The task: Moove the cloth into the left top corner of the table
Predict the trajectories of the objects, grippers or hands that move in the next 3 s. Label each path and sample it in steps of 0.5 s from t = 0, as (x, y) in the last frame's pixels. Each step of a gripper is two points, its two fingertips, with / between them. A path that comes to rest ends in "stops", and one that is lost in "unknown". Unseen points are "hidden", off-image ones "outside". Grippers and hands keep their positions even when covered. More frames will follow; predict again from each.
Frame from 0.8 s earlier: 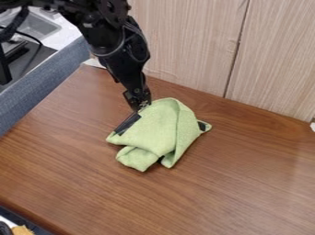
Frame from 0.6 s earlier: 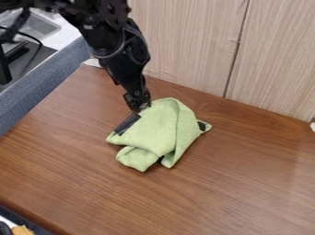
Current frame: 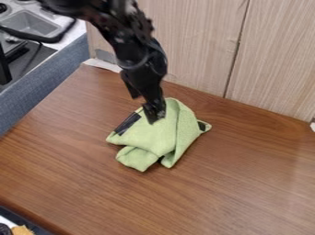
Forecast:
green cloth: (158, 132) (158, 132) (153, 129) (148, 127) (119, 112) (97, 104) (90, 103)
black robot gripper: (136, 98)/(156, 121) (149, 114)/(168, 135) (145, 115)/(163, 134) (142, 116)/(159, 134) (112, 104)/(130, 117) (89, 95)/(109, 107) (78, 82)/(100, 94)

